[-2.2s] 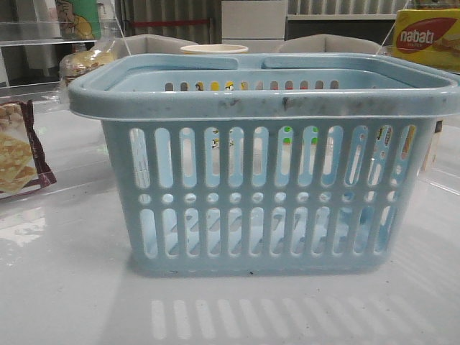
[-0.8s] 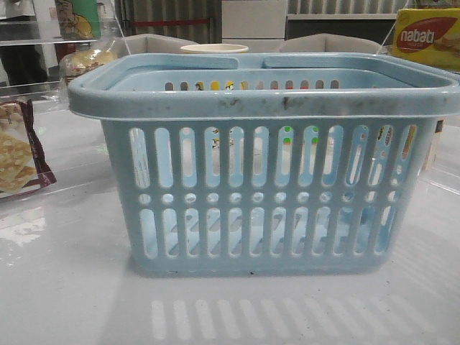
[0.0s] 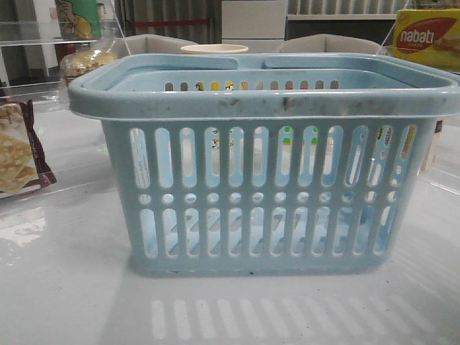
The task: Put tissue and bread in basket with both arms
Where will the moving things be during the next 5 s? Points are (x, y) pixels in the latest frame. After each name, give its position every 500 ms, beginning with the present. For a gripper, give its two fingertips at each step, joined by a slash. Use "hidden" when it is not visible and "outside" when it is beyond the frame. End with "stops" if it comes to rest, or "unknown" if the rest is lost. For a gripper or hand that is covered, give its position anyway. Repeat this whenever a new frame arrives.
black tissue pack: hidden hidden hidden hidden hidden hidden hidden (347, 57) (242, 209) stops

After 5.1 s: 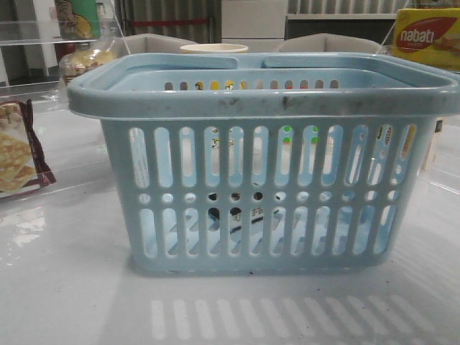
bread in clear wrapper: (90, 68) (90, 68) (88, 51) (134, 34) (255, 93) (318, 208) stops
robot's left gripper: outside (30, 46)/(75, 43) (71, 69)/(95, 68) outside outside outside outside outside outside outside outside

